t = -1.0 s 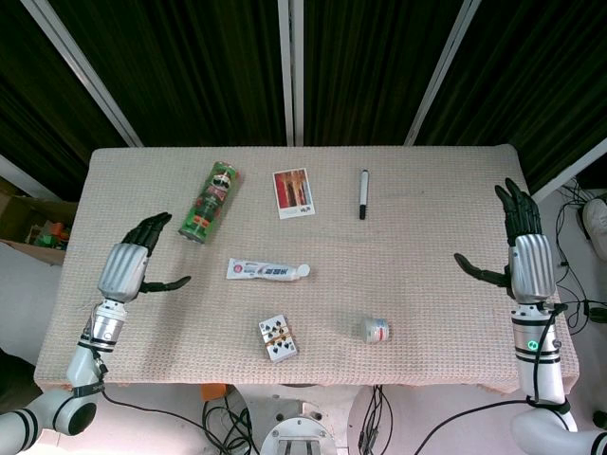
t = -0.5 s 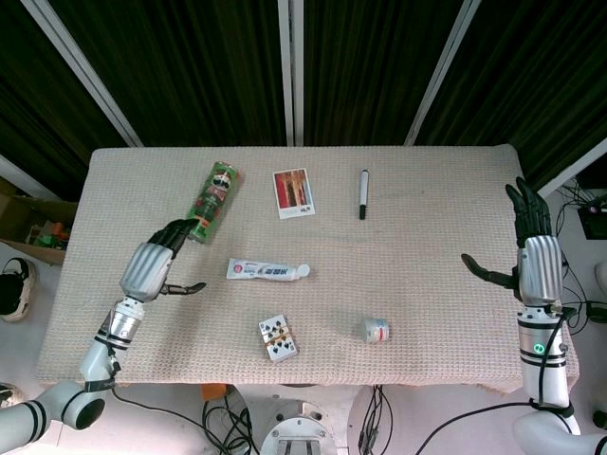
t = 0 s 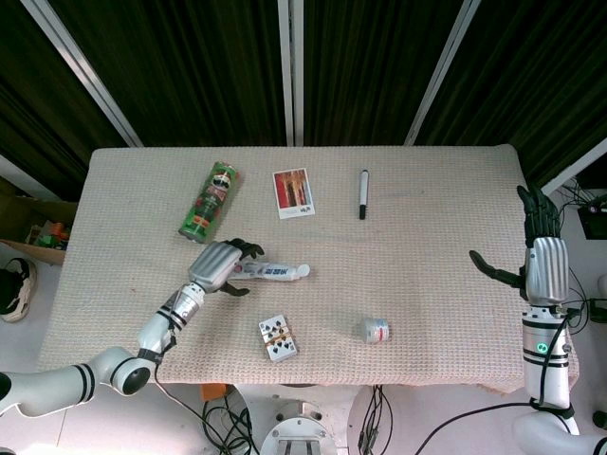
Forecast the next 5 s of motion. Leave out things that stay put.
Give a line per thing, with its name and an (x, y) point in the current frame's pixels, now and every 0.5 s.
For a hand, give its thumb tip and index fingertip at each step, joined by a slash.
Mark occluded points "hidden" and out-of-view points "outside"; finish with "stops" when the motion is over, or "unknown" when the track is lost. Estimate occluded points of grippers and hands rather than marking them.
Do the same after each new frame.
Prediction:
white toothpaste tube: (267, 270) (267, 270) (267, 270) (270, 268) (291, 263) (321, 258) (334, 254) stops
left robot hand: (249, 291)/(263, 253) (253, 283)/(266, 253) (249, 282)/(259, 258) (252, 279)/(260, 258) (273, 275)/(280, 254) (303, 273)/(309, 252) (318, 270)/(322, 248) (320, 266)/(322, 245) stops
right robot hand: (470, 252)/(518, 188) (473, 253)/(520, 190) (476, 255)/(522, 194) (476, 255)/(522, 194) (451, 256)/(488, 186) (376, 261)/(394, 185) (331, 259)/(338, 185) (325, 254)/(331, 183) (328, 250)/(334, 181) (334, 249)/(340, 181) (336, 248)/(340, 182)

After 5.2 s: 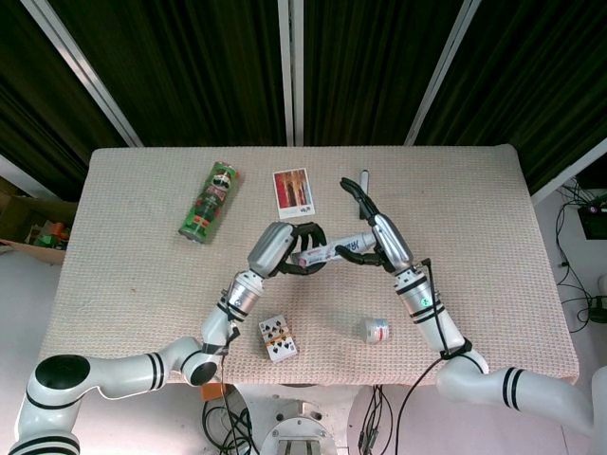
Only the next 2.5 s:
white toothpaste tube: (335, 250) (332, 254) (328, 255) (309, 257) (281, 262) (269, 280)
left robot hand: (322, 264)/(325, 245) (323, 267)/(324, 249) (327, 266)/(321, 252) (310, 268)/(304, 255) (276, 271)/(275, 251) (267, 268)/(265, 209)
right robot hand: (337, 248)/(340, 182) (337, 246)/(339, 180) (337, 245)/(336, 181) (366, 237)/(369, 173) (419, 223)/(430, 157) (434, 225)/(454, 159)

